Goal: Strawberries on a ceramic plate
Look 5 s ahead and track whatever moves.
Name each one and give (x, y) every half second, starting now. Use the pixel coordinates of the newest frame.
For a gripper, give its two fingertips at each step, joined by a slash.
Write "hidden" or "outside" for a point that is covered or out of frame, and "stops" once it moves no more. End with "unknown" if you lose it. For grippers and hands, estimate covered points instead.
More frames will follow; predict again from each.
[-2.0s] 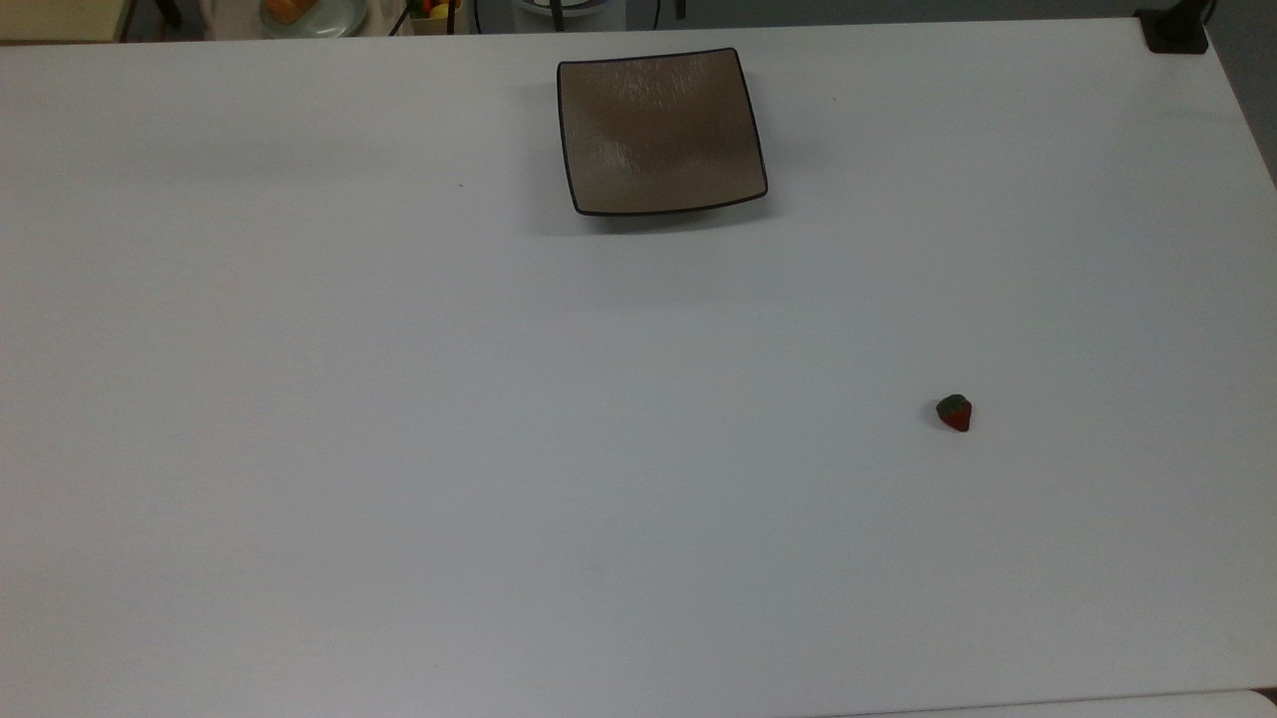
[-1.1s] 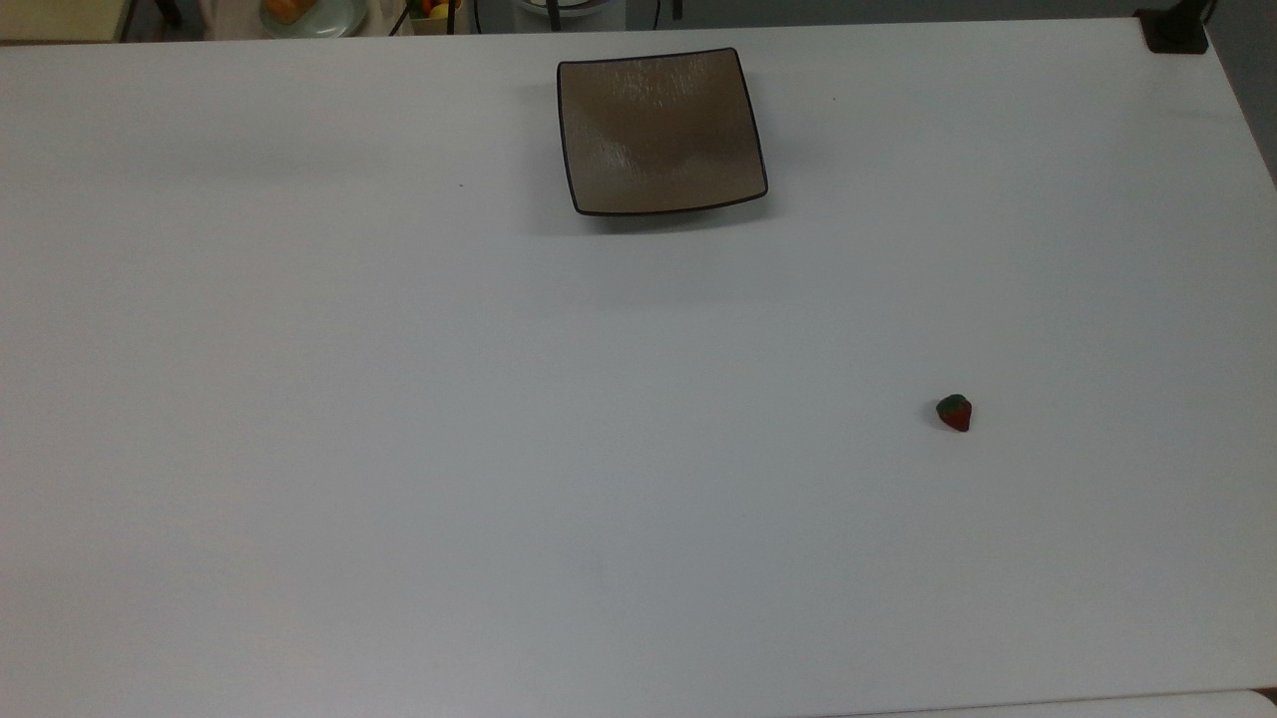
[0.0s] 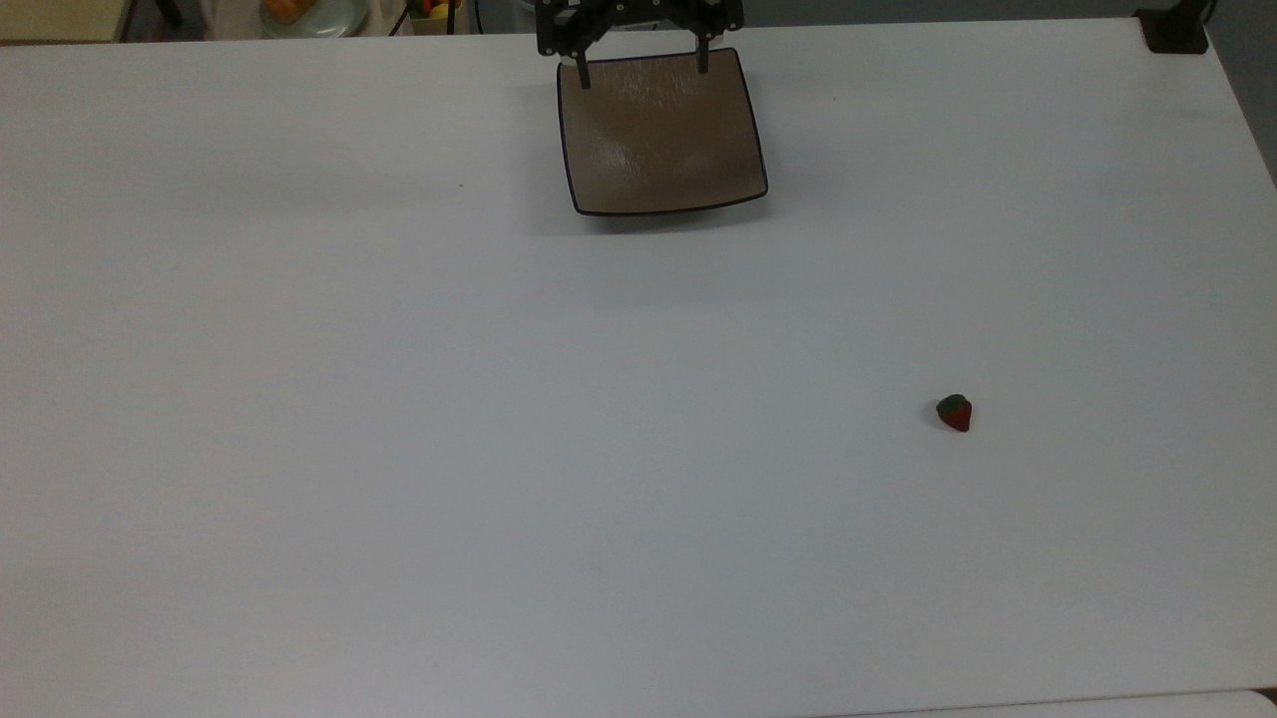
gripper: (590, 75)/(697, 63) (631, 101)/(737, 85) (705, 144)/(813, 131) (799, 231)/(905, 215) (861, 326)/(960, 305) (897, 370)/(991, 345) (917, 395)/(1008, 369) (921, 409)/(1003, 381) (919, 424)/(994, 397) (933, 426)/(977, 410) (957, 420)/(985, 409)

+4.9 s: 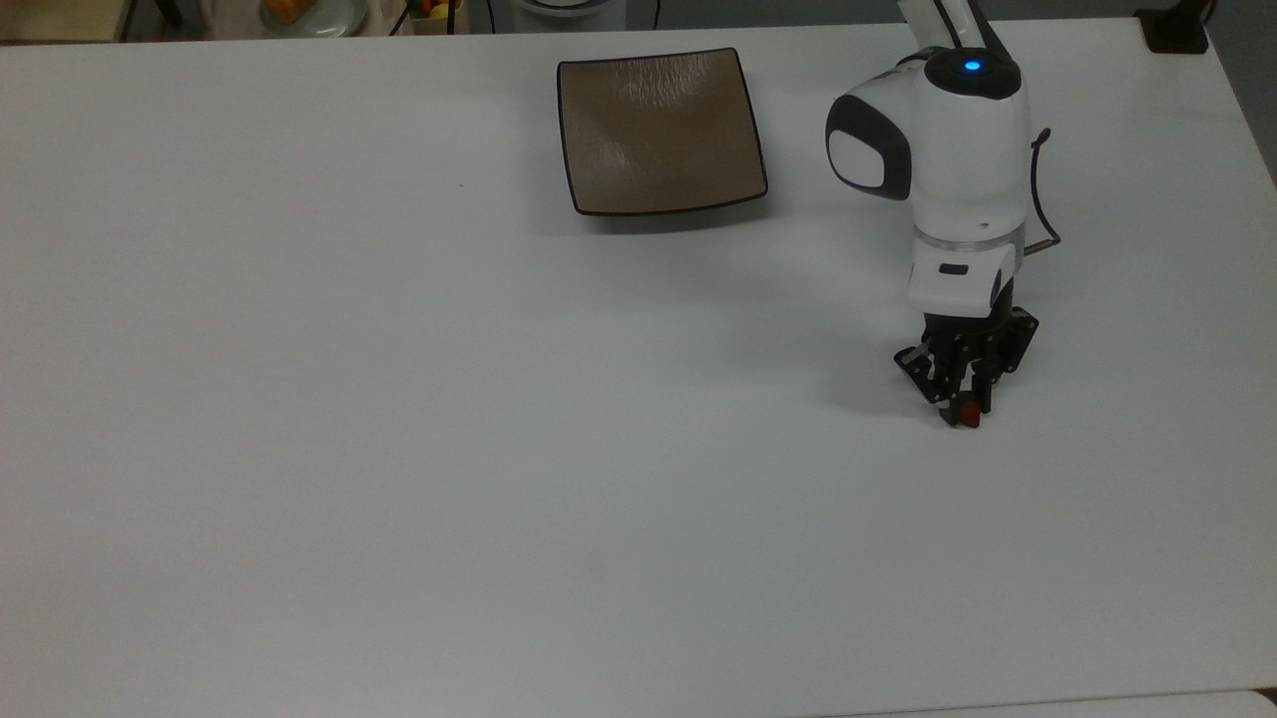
small red strawberry: (966, 409) (951, 375) (913, 325) (807, 233) (678, 139) (615, 82) (610, 72) (613, 72) hidden (658, 135) (663, 148)
gripper: (953, 420)/(979, 410) (956, 409)/(984, 399) (903, 334)/(935, 326) (782, 234)/(819, 230) (648, 138)/(686, 129) (585, 76)/(620, 68) (588, 74)/(620, 67) (614, 76)/(642, 67) (624, 98)/(652, 89) (608, 109)/(678, 88) (606, 105)/(694, 94)

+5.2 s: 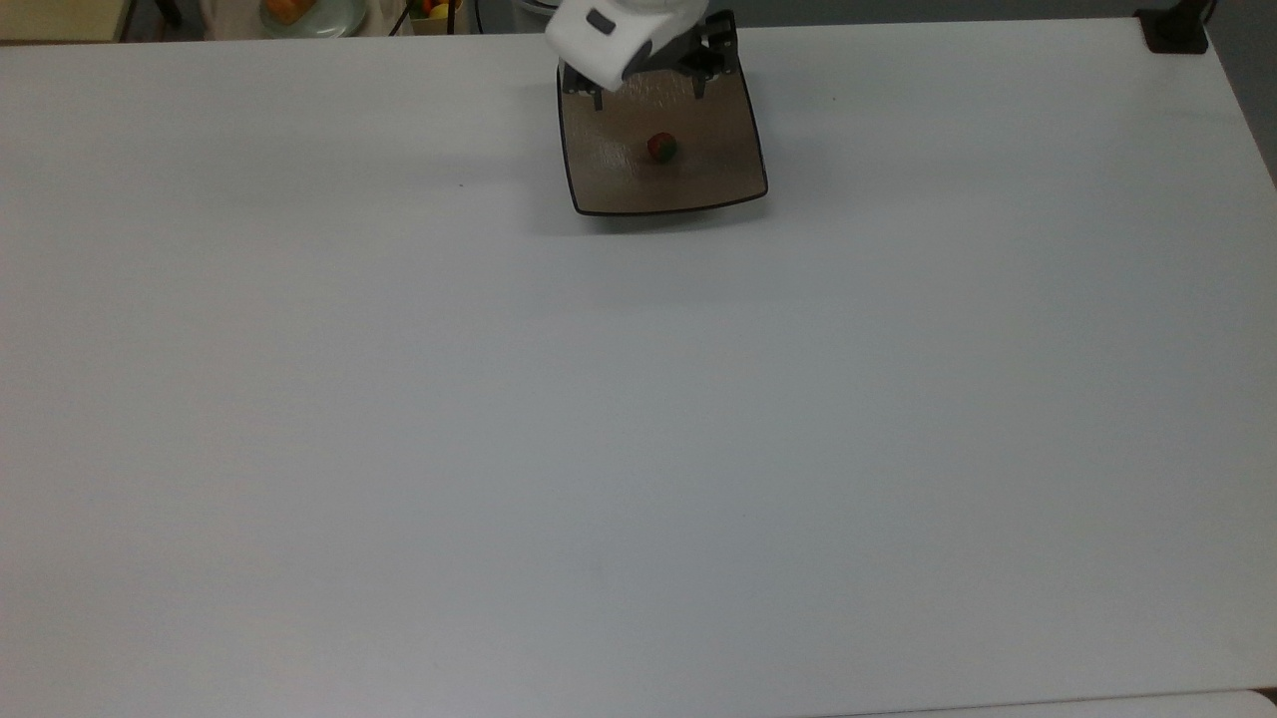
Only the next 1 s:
gripper: (600, 96)/(693, 87) (546, 22)/(656, 23) (488, 4)/(600, 5)

